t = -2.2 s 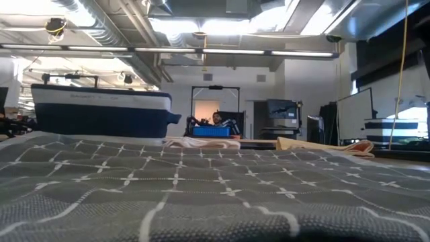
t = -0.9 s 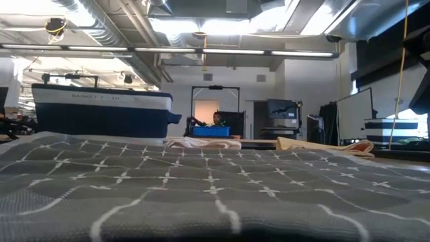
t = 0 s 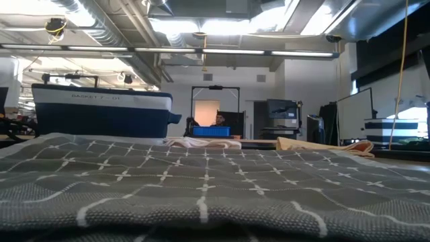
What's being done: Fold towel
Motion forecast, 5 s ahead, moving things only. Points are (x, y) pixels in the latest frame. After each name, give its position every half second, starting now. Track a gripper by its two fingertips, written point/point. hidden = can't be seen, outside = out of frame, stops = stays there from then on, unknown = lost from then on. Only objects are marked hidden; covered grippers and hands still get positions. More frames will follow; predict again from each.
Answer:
grey checked towel: (212, 190) (212, 190) (212, 190) (212, 190) (212, 190) (212, 190) (213, 170) (215, 121) stops

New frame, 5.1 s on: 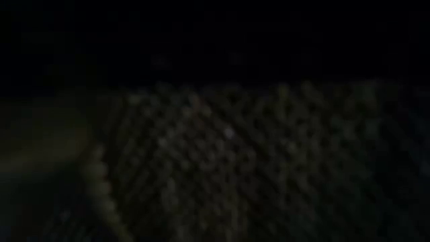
grey checked towel: (215, 121) (215, 136) (214, 194) (214, 194) (214, 194) (214, 195) (215, 195) (212, 194) (214, 195) stops
robot's left gripper: outside (40, 144)/(36, 155) (83, 137)/(86, 144) (119, 97)/(124, 97) (115, 139)/(120, 141) (116, 145)/(119, 146) (85, 146)/(86, 146) (112, 117)/(119, 117) (128, 131)/(131, 134) (109, 133)/(112, 138) (104, 137)/(106, 142)
robot's right gripper: outside (388, 169)/(358, 159) outside/(399, 154) (340, 117)/(327, 117) (358, 169)/(342, 163) (359, 170)/(343, 164) (373, 199)/(356, 190) (375, 198)/(354, 187) (378, 194)/(355, 184) (253, 106)/(251, 104) (226, 154)/(227, 155)

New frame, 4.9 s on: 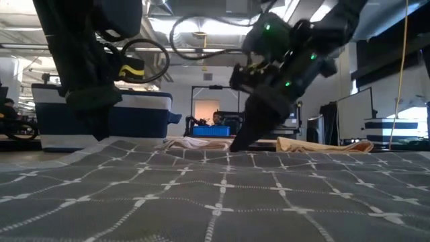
grey checked towel: (215, 196) (215, 196) (219, 188) (216, 186) (216, 184) (216, 187) (218, 190) stops
robot's left gripper: (104, 137)/(106, 142) (108, 137)/(110, 143) (113, 116)/(116, 119) (153, 66)/(159, 59) (202, 49)/(210, 27) (194, 170)/(206, 149) (57, 160)/(15, 132) (230, 138)/(246, 126) (198, 170)/(207, 157) (224, 65)/(233, 43) (235, 137)/(241, 134)
robot's right gripper: (231, 150)/(232, 150) (206, 157)/(208, 162) (214, 130)/(214, 130) (308, 141)/(307, 141) (293, 146)/(293, 145) (293, 155)/(293, 155) (297, 167)/(297, 166) (299, 167)/(298, 167) (298, 171)/(297, 170) stops

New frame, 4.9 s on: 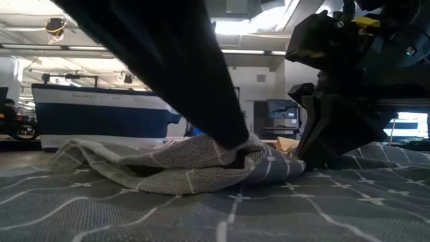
grey checked towel: (218, 192) (218, 194) (217, 183) (217, 178) (217, 180) (218, 181) (218, 186) stops
robot's left gripper: (233, 134)/(237, 131) (239, 154)/(246, 154) (243, 151)/(243, 151) (170, 43)/(170, 43) (159, 43)/(158, 44) (187, 89)/(186, 82) (242, 129)/(251, 130) (127, 110)/(127, 111) (251, 50)/(252, 50) (106, 121)/(106, 122) (215, 41)/(215, 41)

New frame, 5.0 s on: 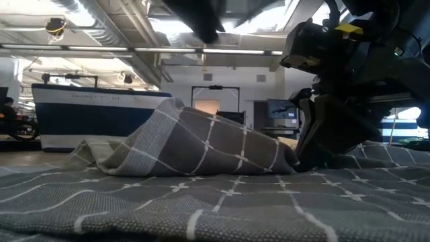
grey checked towel: (218, 186) (218, 187) (227, 180) (251, 168) (264, 163) (263, 164) (244, 179) (239, 184) (228, 190) (224, 192) (224, 192)
robot's left gripper: (215, 41)/(215, 41) (84, 144)/(84, 144) (115, 12)/(115, 12) (142, 1)/(142, 1) (153, 10)/(153, 10) (148, 100)/(148, 100) (158, 97)/(158, 97) (193, 70)/(193, 70) (192, 128)/(192, 128) (158, 156)/(158, 157) (169, 101)/(170, 100)
robot's right gripper: (298, 175)/(297, 175) (299, 176)/(298, 176) (280, 116)/(279, 116) (241, 110)/(241, 110) (242, 113)/(248, 113) (258, 131)/(257, 134) (368, 191)/(323, 187) (329, 133)/(300, 137) (349, 206)/(316, 194) (356, 210)/(320, 197) (361, 213)/(323, 199)

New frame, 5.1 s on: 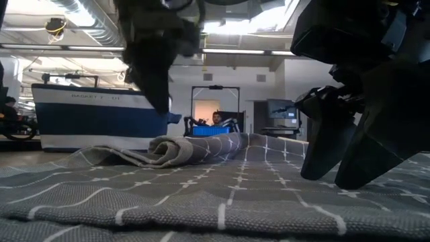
grey checked towel: (224, 192) (224, 192) (224, 192) (223, 192) (222, 192) (236, 196) (255, 198) (241, 197) (220, 196) stops
robot's left gripper: (165, 111)/(166, 110) (160, 153)/(168, 146) (167, 150)/(167, 149) (146, 128)/(146, 128) (145, 127)/(145, 128) (151, 86)/(151, 82) (174, 109)/(175, 100) (78, 175)/(66, 177) (54, 119)/(34, 110) (59, 117)/(41, 108) (76, 116)/(63, 114)
robot's right gripper: (361, 213)/(323, 199) (361, 213)/(322, 199) (358, 212)/(320, 198) (359, 212)/(321, 198) (359, 212)/(321, 198) (393, 183)/(346, 176) outside outside outside/(398, 126) outside/(419, 165) outside/(419, 172)

